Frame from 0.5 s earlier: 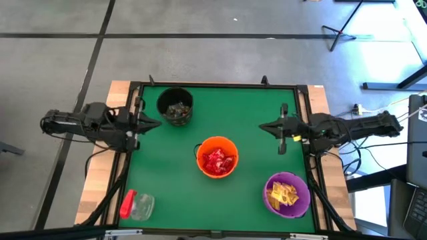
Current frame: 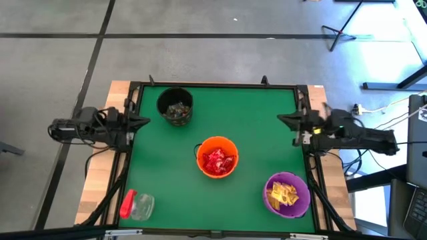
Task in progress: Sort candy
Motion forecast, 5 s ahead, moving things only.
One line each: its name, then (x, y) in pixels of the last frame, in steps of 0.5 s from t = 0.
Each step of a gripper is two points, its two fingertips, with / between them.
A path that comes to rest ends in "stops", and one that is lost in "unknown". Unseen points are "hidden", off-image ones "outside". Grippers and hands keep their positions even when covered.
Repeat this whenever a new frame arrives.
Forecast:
robot's left gripper: (151, 121)/(151, 121) (157, 123)/(157, 123) (165, 130)/(165, 130) stops
robot's right gripper: (276, 117)/(276, 117) (276, 118)/(276, 118) (269, 123)/(269, 123) stops

